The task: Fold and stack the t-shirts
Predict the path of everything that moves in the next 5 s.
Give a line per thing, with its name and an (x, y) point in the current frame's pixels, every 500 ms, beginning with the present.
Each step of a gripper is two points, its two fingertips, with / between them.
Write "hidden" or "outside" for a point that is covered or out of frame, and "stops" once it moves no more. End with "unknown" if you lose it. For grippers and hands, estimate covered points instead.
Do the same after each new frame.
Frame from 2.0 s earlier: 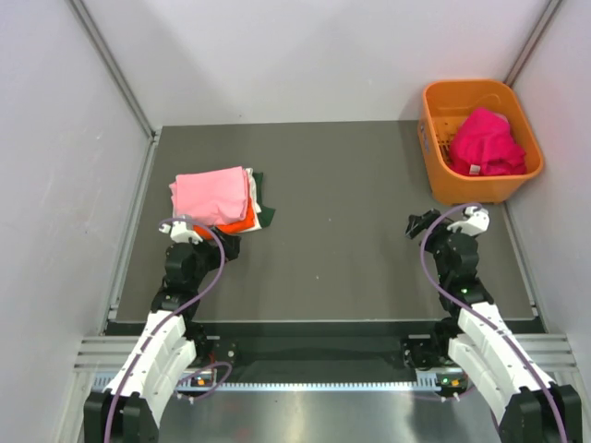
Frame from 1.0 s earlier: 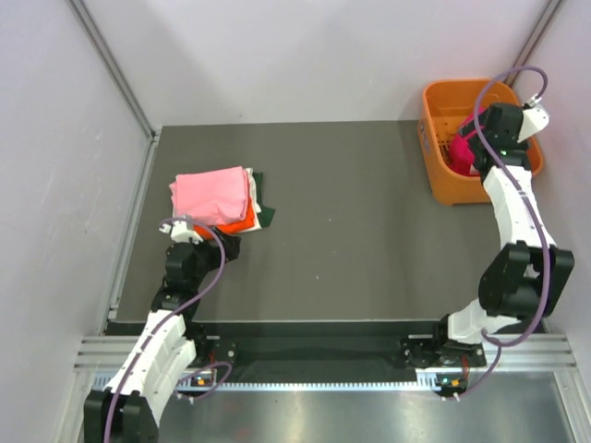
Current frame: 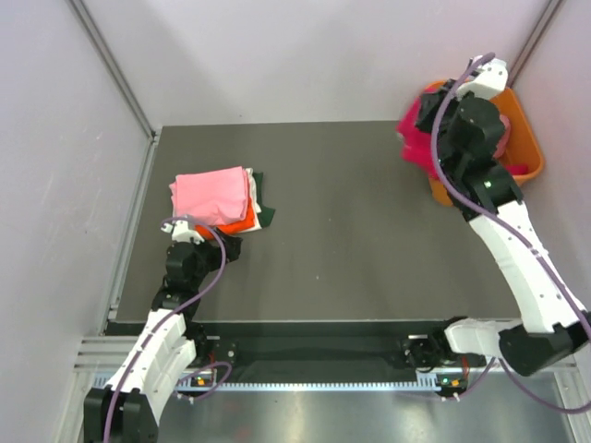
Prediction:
crimson t-shirt: (441, 134) (302, 226) (312, 242) (312, 242) (312, 242) (312, 242) (319, 242) (334, 243) (340, 243) stops
stack of folded shirts with pink top: (219, 202) (219, 202) (219, 202) (219, 202) (219, 202) (219, 202) (219, 202) (215, 204) (207, 206) (193, 212) (174, 220)
robot's left gripper: (219, 247)/(240, 238) (217, 246)/(239, 237) (215, 245)/(237, 233) (220, 247)/(241, 233) (232, 230)/(255, 220) (249, 206)/(272, 198) (250, 203)/(273, 195) (265, 202)/(288, 196) (267, 196)/(286, 190) (216, 199)/(232, 187) (205, 204)/(220, 189)
robot's right gripper: (428, 94)/(429, 94) (380, 180)/(393, 180) (355, 205)/(384, 203) (347, 239)/(370, 238) (390, 233)/(390, 233) (372, 234)/(399, 237) (374, 244)/(374, 244) (420, 233)/(420, 233) (416, 236)/(416, 236) stops

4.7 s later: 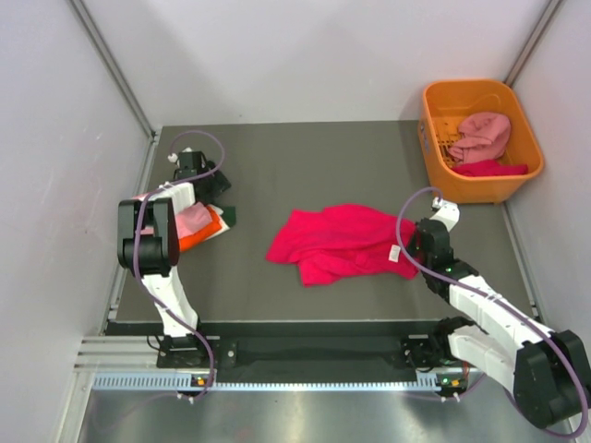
crimson t-shirt: (344, 243) (344, 243) (344, 243) (344, 243) (344, 243) (345, 243) (338, 243) (329, 240) (323, 236) (322, 221) (321, 201)
stack of folded shirts with pink top: (182, 216) (170, 222) stops
robot's left gripper: (212, 199)/(228, 187) (208, 205)/(223, 191) (263, 206)/(283, 200) (260, 245)/(280, 241) (274, 252)/(287, 249) (281, 248)/(281, 248) (260, 217)/(260, 217) (245, 201)/(245, 201) (245, 196)/(245, 196) (243, 172)/(243, 172) (227, 126)/(227, 126)
robot's right gripper: (414, 237)/(414, 237) (414, 236)/(414, 236) (403, 235)/(421, 240) (393, 240)/(417, 244) (393, 243)/(419, 248) (394, 245)/(422, 250) (391, 246)/(416, 251) (381, 243)/(408, 245) (374, 254)/(395, 256) (385, 229)/(385, 229) (408, 172)/(408, 172)

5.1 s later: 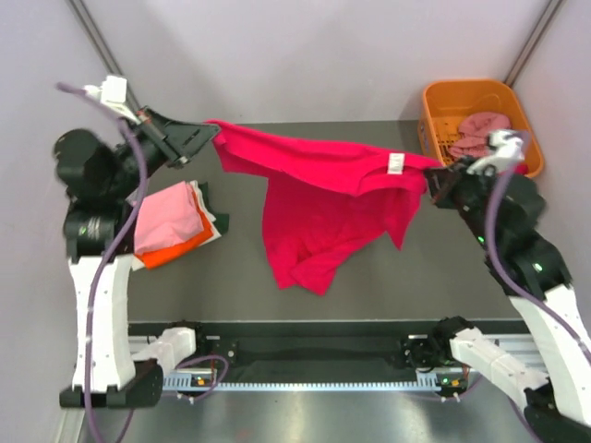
crimson t-shirt: (321, 196) (292, 214) (277, 208) (324, 223) (380, 211) (384, 214) (342, 241) (330, 249) (332, 249) (330, 246) (321, 234)
robot's left gripper: (216, 124)/(216, 124) (187, 111)/(187, 111) (198, 103)/(198, 103) (269, 140)/(269, 140) (332, 220)/(332, 220) (226, 207)/(226, 207) (222, 229)/(222, 229) (236, 230)/(236, 230) (235, 229)/(235, 229) (226, 211)/(226, 211) (216, 196)/(216, 196)
robot's right gripper: (429, 168)/(429, 168) (399, 181)/(399, 181) (375, 209)/(375, 209) (393, 228)/(393, 228) (477, 148)/(477, 148) (314, 163)/(332, 162) (342, 216)/(367, 211) (374, 251)/(399, 248) (389, 250)/(399, 249) (386, 205)/(386, 205) (349, 144)/(374, 143)

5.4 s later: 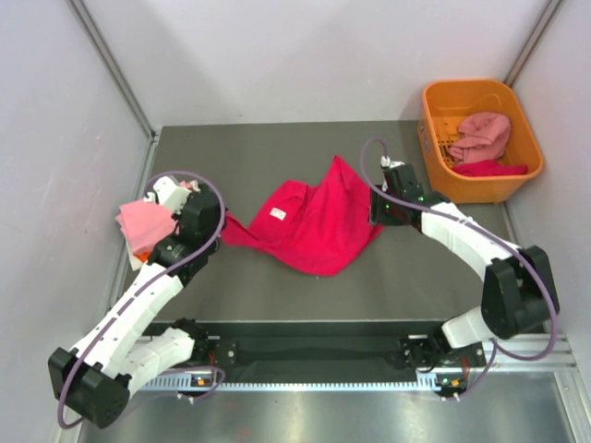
robot's left gripper: (211, 200)/(211, 200) (219, 205)/(219, 205) (212, 206)/(212, 206) (207, 206)/(207, 206) (205, 206)/(205, 206) (202, 210)/(202, 210) (207, 195)/(207, 195) (211, 202)/(211, 202) (211, 200)/(211, 200) (207, 207)/(207, 207) (219, 238)/(219, 238)
robot's right gripper: (370, 220)/(384, 220) (371, 236)/(380, 237) (366, 235)/(376, 237) (374, 235)/(382, 238) (371, 234)/(372, 235) (391, 236)/(391, 236) (390, 202)/(393, 203) (390, 229)/(401, 231) (381, 231)/(393, 234) (387, 238)/(387, 238) (420, 233)/(420, 233)

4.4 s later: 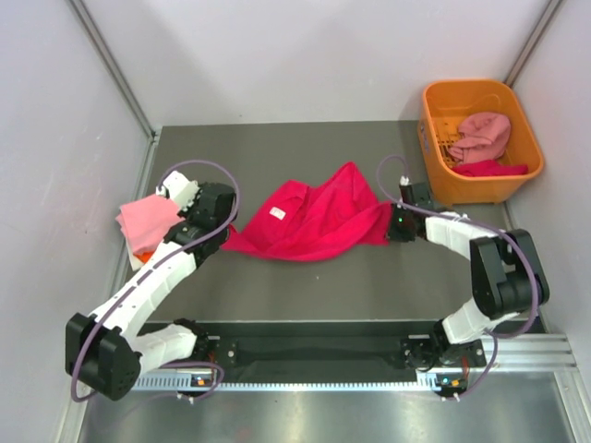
crimson t-shirt: (319, 220) (320, 225) (326, 231) (329, 234) (330, 234) (330, 234) (330, 234) (330, 229) (329, 223) stops
robot's left gripper: (207, 206)/(207, 206) (218, 237)/(218, 237) (205, 261)/(230, 239) (230, 275)/(256, 265) (234, 286)/(259, 282) (231, 290)/(254, 286) (239, 291)/(239, 291) (230, 248)/(230, 248) (224, 219)/(224, 219) (219, 212)/(219, 212) (219, 212)/(219, 212)
robot's right gripper: (386, 237)/(386, 237) (418, 233)/(418, 233) (436, 242)/(436, 242) (448, 234)/(448, 234) (444, 231)/(444, 231) (441, 225)/(441, 225) (439, 224)/(439, 224) (436, 228)/(436, 228) (416, 258)/(417, 258) (412, 269)/(423, 277) (411, 263)/(415, 266)

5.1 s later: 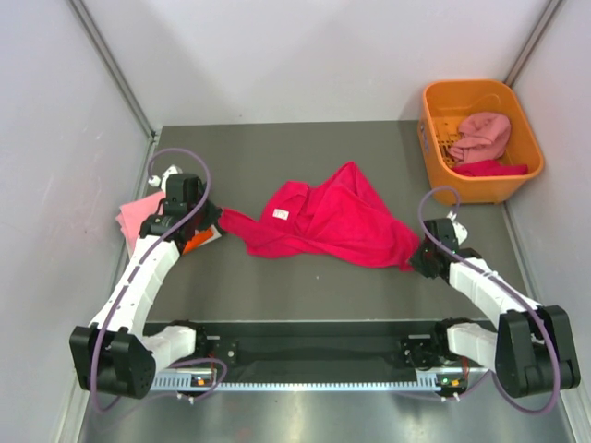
crimson t-shirt: (329, 223) (323, 219) (316, 175) (310, 199) (309, 205) (308, 144) (304, 94) (324, 162) (319, 185) (320, 197) (320, 191)
robot's left gripper: (219, 212)/(219, 212) (221, 212)/(221, 212) (218, 153)/(218, 153) (106, 124)/(106, 124) (137, 56)/(137, 56) (185, 7)/(185, 7) (211, 61)/(211, 61) (225, 140)/(225, 140) (223, 210)/(223, 210) (218, 230)/(218, 230) (223, 203)/(223, 203)
robot's right gripper: (411, 263)/(414, 265) (414, 243)/(414, 243) (413, 146)/(413, 146) (494, 160)/(494, 160) (489, 128)/(489, 128) (450, 66)/(450, 66) (424, 91)/(424, 91) (407, 180)/(407, 180) (419, 216)/(419, 216) (424, 246)/(424, 246) (429, 233)/(429, 233)

